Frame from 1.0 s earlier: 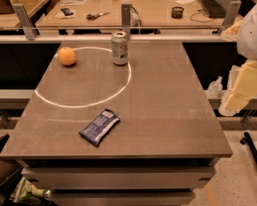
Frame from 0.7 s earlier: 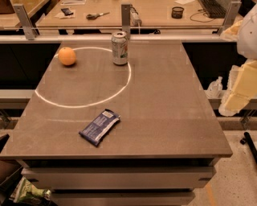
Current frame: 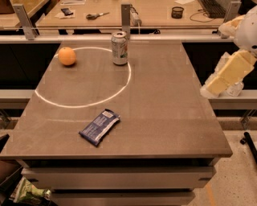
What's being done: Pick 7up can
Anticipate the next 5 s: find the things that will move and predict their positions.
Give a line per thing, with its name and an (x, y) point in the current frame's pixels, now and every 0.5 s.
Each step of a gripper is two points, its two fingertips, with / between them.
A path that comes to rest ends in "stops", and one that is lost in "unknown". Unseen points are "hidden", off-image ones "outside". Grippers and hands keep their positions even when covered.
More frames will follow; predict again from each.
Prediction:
robot gripper: (203, 93)/(220, 29) (180, 84)/(210, 29) (154, 75)/(193, 30) (153, 65)/(196, 20) (139, 58)/(182, 16) (121, 51)/(164, 16) (112, 49)/(153, 21) (106, 50)/(145, 26) (102, 51)/(139, 30) (99, 52)/(131, 35) (99, 51)/(124, 37)

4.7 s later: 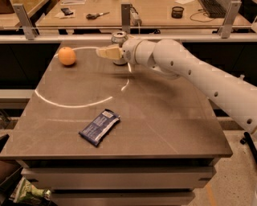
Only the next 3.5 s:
silver 7up can: (120, 48) (117, 49) (114, 50) (112, 50) (115, 45) (120, 35) (124, 25) (126, 19)
robot gripper: (98, 52)/(128, 36) (99, 50)/(122, 38) (101, 48)/(116, 39) (102, 46)/(112, 40) (104, 41)/(115, 34) (110, 32)/(121, 24) (114, 23)/(126, 13) (116, 17)/(129, 7)

